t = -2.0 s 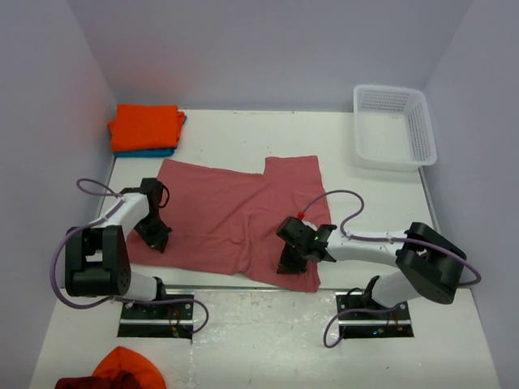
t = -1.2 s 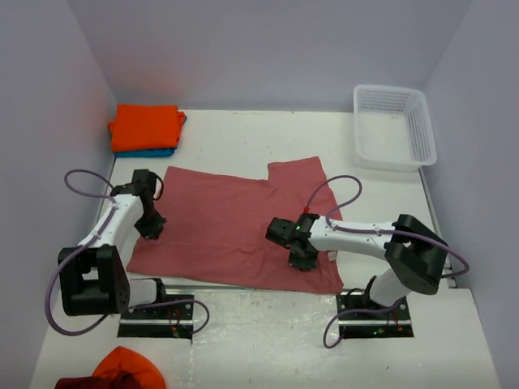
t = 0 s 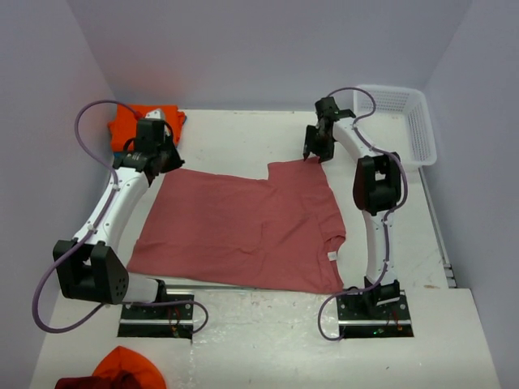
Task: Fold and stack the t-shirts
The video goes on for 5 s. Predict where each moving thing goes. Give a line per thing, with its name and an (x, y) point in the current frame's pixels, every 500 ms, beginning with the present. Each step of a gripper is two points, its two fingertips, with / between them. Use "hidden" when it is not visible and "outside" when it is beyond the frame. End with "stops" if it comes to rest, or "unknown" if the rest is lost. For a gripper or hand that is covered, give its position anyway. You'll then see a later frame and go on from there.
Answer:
robot's left gripper: (179, 162)/(180, 161) (205, 165)/(208, 164) (240, 137)/(247, 137) (279, 151)/(285, 152) (292, 166)/(298, 168) (291, 167)/(294, 168) (283, 174)/(283, 174) (281, 186)/(281, 186) (280, 196)/(280, 196) stops
robot's right gripper: (306, 160)/(319, 162) (313, 159)/(325, 162) (311, 171)/(325, 174) (328, 130)/(347, 134) (323, 155)/(341, 158) (324, 154)/(342, 157) (319, 159)/(337, 163) (306, 158)/(322, 163) (295, 162)/(311, 167) (282, 170)/(298, 174) (276, 174)/(286, 177)

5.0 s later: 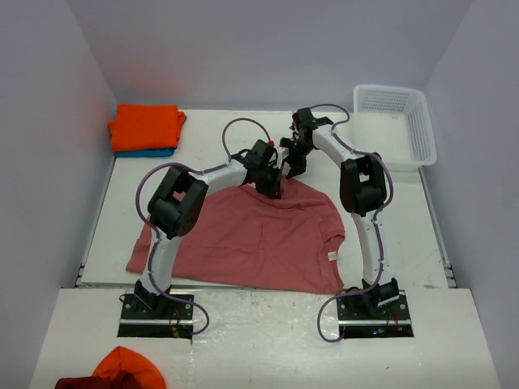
robot's right gripper: (275, 174)/(287, 178) (282, 177)/(283, 177) (290, 182)/(290, 182) (301, 184)/(301, 184) (302, 195)/(302, 195) (293, 191)/(306, 193) (301, 179)/(310, 181) (301, 182)/(309, 184) (296, 180)/(302, 181) (297, 173)/(297, 173) (301, 186)/(301, 186)

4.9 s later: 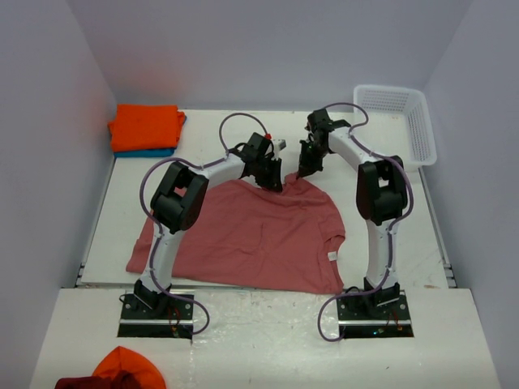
robot's left gripper: (279, 190)/(281, 190) (284, 186)/(286, 187) (284, 186)/(286, 186) (284, 187)/(286, 187) (284, 187)/(286, 187) (284, 187)/(286, 187) (284, 187)/(286, 187) (284, 187)/(286, 187) (284, 187)/(286, 187) (282, 186)/(287, 186) (267, 176)/(275, 177)
robot's right gripper: (298, 178)/(298, 178) (296, 197)/(296, 197) (293, 214)/(299, 214) (299, 196)/(305, 197) (302, 188)/(308, 190) (305, 192)/(311, 195) (307, 193)/(312, 196) (306, 196)/(312, 199) (307, 192)/(307, 192) (310, 186)/(310, 186) (309, 162)/(309, 162)

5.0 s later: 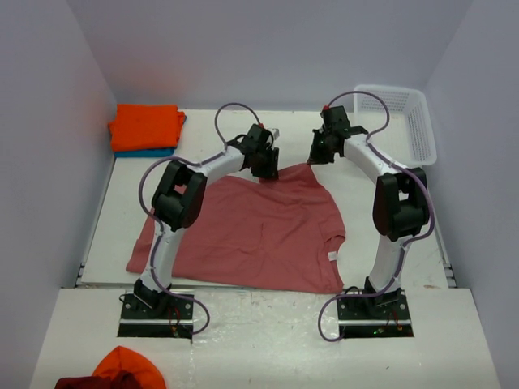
dusty red t-shirt: (243, 231) (244, 230) (244, 230) (244, 230) (244, 230) (244, 230) (244, 230) (244, 230) (244, 230) (245, 228) (249, 211)
robot's left gripper: (270, 177)/(277, 178) (210, 151)/(221, 149) (177, 154)/(188, 153) (161, 166)/(171, 164) (164, 170)/(174, 168) (168, 170)/(176, 168) (167, 170)/(176, 167) (169, 167)/(178, 165) (170, 169)/(179, 166) (173, 169)/(173, 169) (170, 157)/(170, 157)
robot's right gripper: (309, 163)/(309, 163) (306, 159)/(306, 159) (306, 160)/(306, 160) (305, 161)/(305, 161) (305, 161)/(305, 161) (305, 161)/(305, 161) (305, 162)/(305, 162) (305, 162)/(305, 162) (305, 162)/(305, 162) (307, 158)/(307, 158) (312, 120)/(312, 120)

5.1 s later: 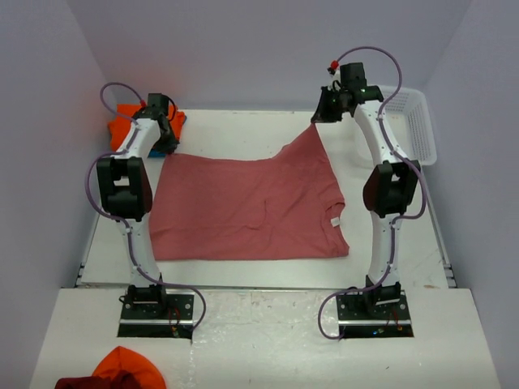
dusty red t-shirt: (250, 206) (249, 207) (247, 210) (245, 215) (245, 220) (245, 223) stops
robot's left gripper: (170, 153)/(170, 153) (169, 160)/(169, 160) (160, 164)/(160, 164) (154, 171)/(154, 171) (152, 183)/(152, 183) (151, 195)/(151, 195) (153, 202)/(153, 202) (151, 209)/(153, 208) (149, 193)/(156, 190) (176, 192)/(181, 190) (205, 191)/(210, 190)
robot's right gripper: (313, 121)/(313, 121) (318, 141)/(318, 141) (327, 147)/(327, 147) (334, 162)/(334, 162) (337, 177)/(337, 177) (336, 193)/(336, 193) (335, 204)/(335, 204) (335, 208)/(335, 208) (331, 210)/(333, 210) (312, 196)/(325, 197) (287, 188)/(294, 188)

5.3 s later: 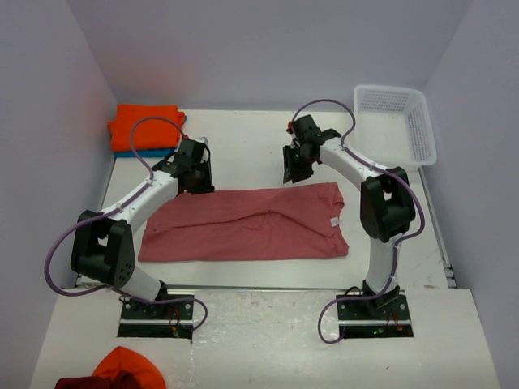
robot's left gripper: (208, 190)/(213, 190) (208, 190)/(213, 190) (208, 190)/(213, 190) (208, 190)/(213, 190) (208, 190)/(214, 190) (208, 191)/(214, 191) (219, 199)/(224, 199) (264, 222)/(267, 223) (273, 232)/(278, 235) stops
robot's right gripper: (285, 182)/(292, 181) (287, 193)/(295, 192) (290, 194)/(290, 194) (293, 200)/(293, 200) (289, 209)/(289, 209) (277, 232)/(281, 231) (278, 237)/(296, 234) (314, 220)/(314, 220) (314, 235)/(324, 236) (315, 237)/(328, 240) (320, 241)/(334, 245)

